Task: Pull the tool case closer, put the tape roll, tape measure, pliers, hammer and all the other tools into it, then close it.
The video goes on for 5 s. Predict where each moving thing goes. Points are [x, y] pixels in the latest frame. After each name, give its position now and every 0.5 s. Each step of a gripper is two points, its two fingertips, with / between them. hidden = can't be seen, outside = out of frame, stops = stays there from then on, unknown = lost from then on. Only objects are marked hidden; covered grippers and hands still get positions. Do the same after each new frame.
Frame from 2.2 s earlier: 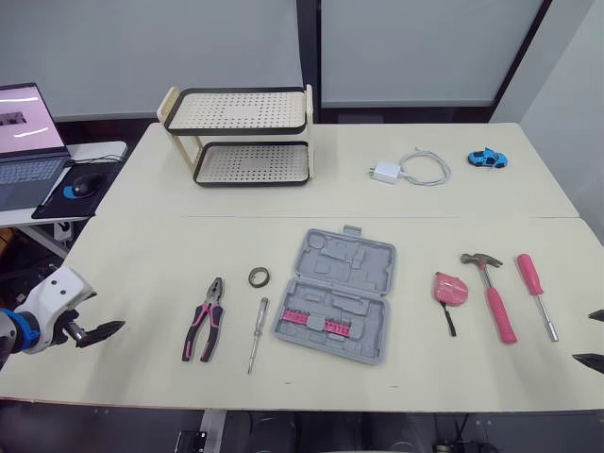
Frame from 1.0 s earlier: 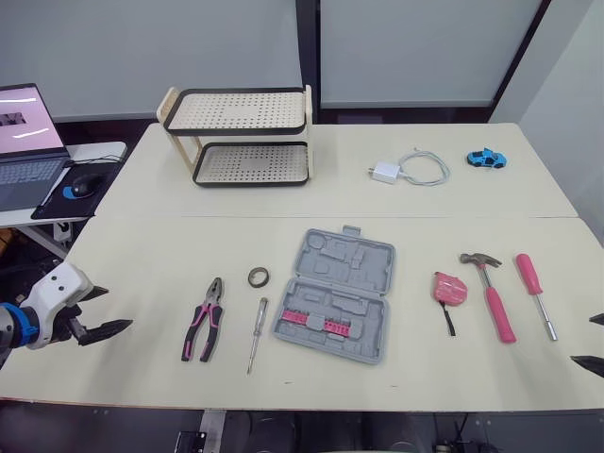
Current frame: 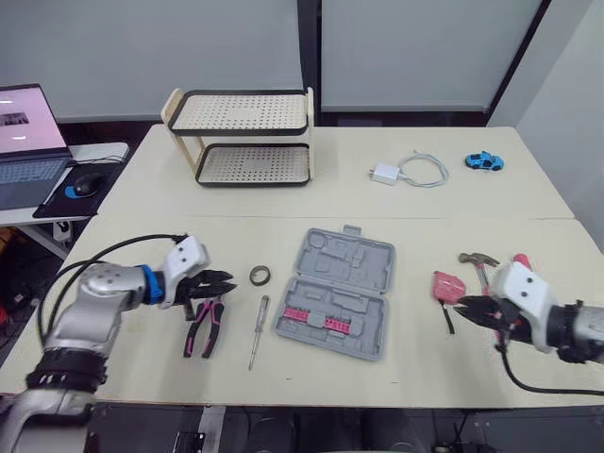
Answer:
grey plastic tool case: [336, 296] [336, 296] [336, 296] [336, 296] [339, 303] [344, 319] [349, 334] [352, 343] [353, 348] [355, 354] [353, 358]
left gripper: [234, 276]/[238, 285] [255, 275]/[258, 282] [277, 275]/[278, 279] [298, 275]/[298, 277] [299, 286]/[299, 288] [300, 307]/[300, 308] [301, 323]/[301, 325] [303, 332]/[303, 334] [305, 336]/[305, 338] [307, 339]/[307, 342] [304, 343]/[304, 344]
right gripper: [457, 299]/[453, 309] [431, 297]/[429, 304] [405, 295]/[405, 299] [379, 293]/[380, 294] [382, 297]/[383, 299] [388, 311]/[389, 313] [393, 324]/[394, 326] [396, 331]/[397, 333] [398, 337]/[399, 339] [401, 343]/[402, 344] [399, 346]/[400, 348]

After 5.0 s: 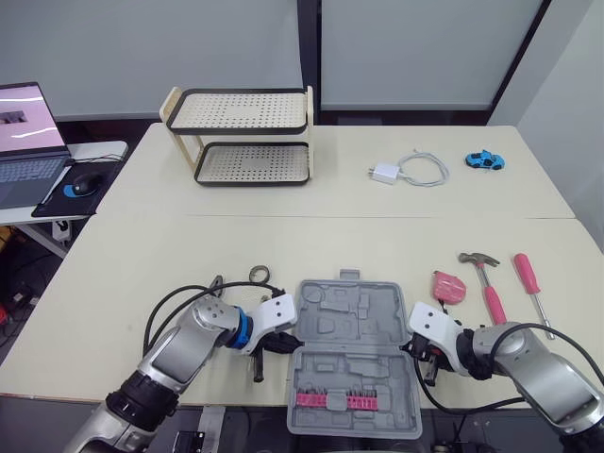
left gripper: [304, 343]/[304, 344] [297, 343]/[297, 345] [291, 344]/[291, 346] [284, 344]/[284, 347] [183, 311]/[192, 324] [122, 317]/[142, 342] [143, 304]/[161, 335] [187, 279]/[197, 316] [221, 265]/[225, 303] [240, 267]/[241, 299] [259, 269]/[258, 296]
right gripper: [399, 346]/[400, 348] [407, 344]/[408, 347] [416, 343]/[416, 345] [424, 341]/[424, 344] [516, 330]/[510, 344] [575, 324]/[559, 357] [539, 307]/[521, 352] [462, 286]/[445, 335] [410, 275]/[394, 326] [396, 278]/[380, 328] [383, 281]/[366, 331]

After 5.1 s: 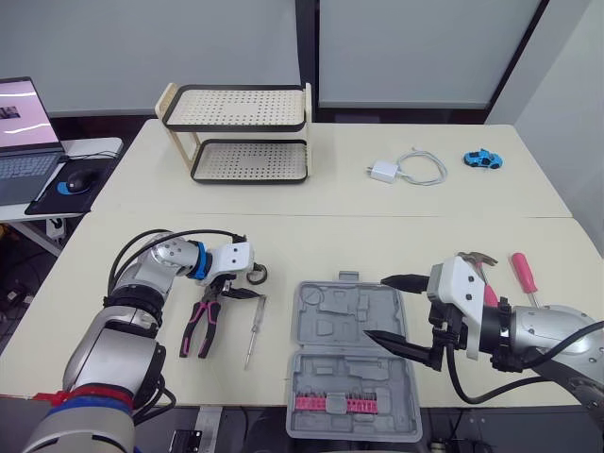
black tape roll: [257, 275] [275, 281] [293, 287] [311, 293] stops
left gripper: [263, 270]/[261, 295] [281, 280]/[280, 299] [299, 289]/[298, 302] [316, 299]/[316, 305] [319, 298]/[318, 304] [322, 289]/[322, 300] [325, 274]/[328, 293] [323, 281]/[326, 295] [323, 289]/[324, 299] [319, 281]/[321, 292] [249, 289]/[258, 307]
right gripper: [380, 281]/[363, 331] [382, 286]/[364, 334] [383, 290]/[364, 337] [384, 294]/[364, 340] [385, 298]/[364, 342] [386, 297]/[365, 342] [387, 294]/[366, 338] [385, 290]/[363, 335] [383, 288]/[361, 333] [384, 286]/[362, 330] [450, 293]/[428, 337]

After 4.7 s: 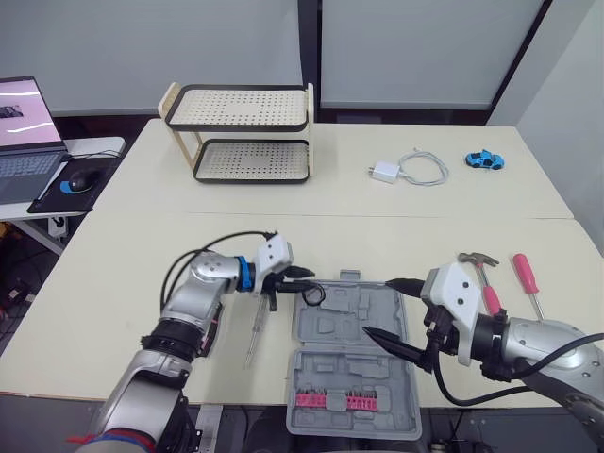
left gripper: [315, 274]/[318, 285] [216, 297]/[228, 318] [117, 320]/[137, 352] [117, 321]/[136, 355] [224, 296]/[228, 345] [284, 281]/[284, 333] [307, 275]/[306, 328] [311, 276]/[310, 330] [311, 280]/[311, 333] [312, 281]/[311, 335] [314, 285]/[313, 340]
right gripper: [384, 283]/[362, 327] [483, 298]/[460, 341] [581, 313]/[558, 355] [580, 309]/[558, 352] [493, 309]/[460, 335] [460, 313]/[435, 320] [446, 305]/[431, 307] [442, 300]/[436, 303] [445, 307]/[434, 312] [443, 306]/[428, 310] [444, 307]/[439, 309]

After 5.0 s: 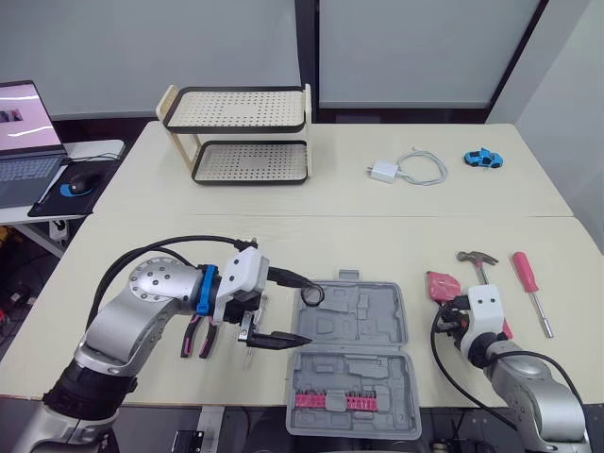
pink tape measure: [443, 288] [446, 327] [446, 358] [446, 370] [447, 372] [448, 372] [448, 373] [448, 373] [447, 372] [450, 362] [442, 332]
left gripper: [314, 285]/[313, 341] [307, 326]/[293, 388] [307, 332]/[292, 395] [307, 334]/[292, 398] [314, 329]/[300, 393] [324, 323]/[311, 387] [328, 331]/[315, 398] [329, 344]/[315, 414] [330, 337]/[316, 404] [326, 323]/[314, 386] [315, 297]/[310, 353]
right gripper: [444, 307]/[440, 309] [450, 351]/[446, 352] [449, 385]/[445, 386] [447, 397]/[442, 399] [458, 381]/[455, 403] [472, 360]/[473, 406] [467, 349]/[473, 403] [451, 346]/[462, 396] [442, 347]/[452, 393] [446, 342]/[452, 382] [439, 313]/[443, 352]

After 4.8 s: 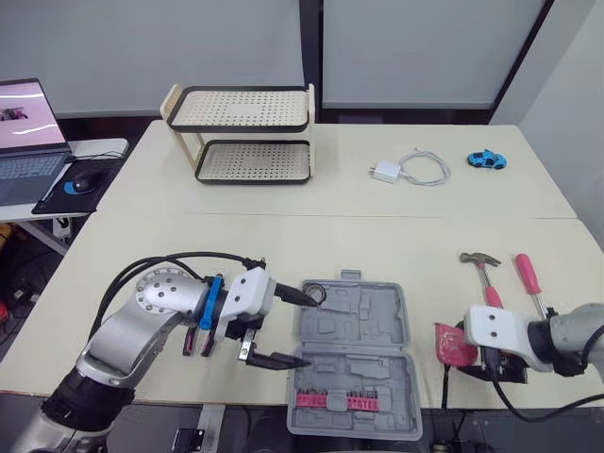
pink tape measure: [457, 346] [420, 310] [398, 301] [386, 300] [382, 299] stops
left gripper: [319, 305]/[311, 363] [308, 285]/[307, 337] [307, 281]/[308, 330] [308, 281]/[310, 329] [311, 278]/[313, 326] [315, 277]/[317, 326] [315, 280]/[317, 329] [314, 279]/[316, 328] [312, 278]/[314, 326] [310, 278]/[311, 327] [296, 270]/[301, 316]
right gripper: [453, 327]/[457, 367] [418, 292]/[422, 329] [397, 284]/[400, 319] [385, 284]/[387, 316] [381, 283]/[384, 315] [384, 280]/[381, 313] [381, 281]/[377, 300] [377, 283]/[375, 292] [379, 285]/[377, 293] stops

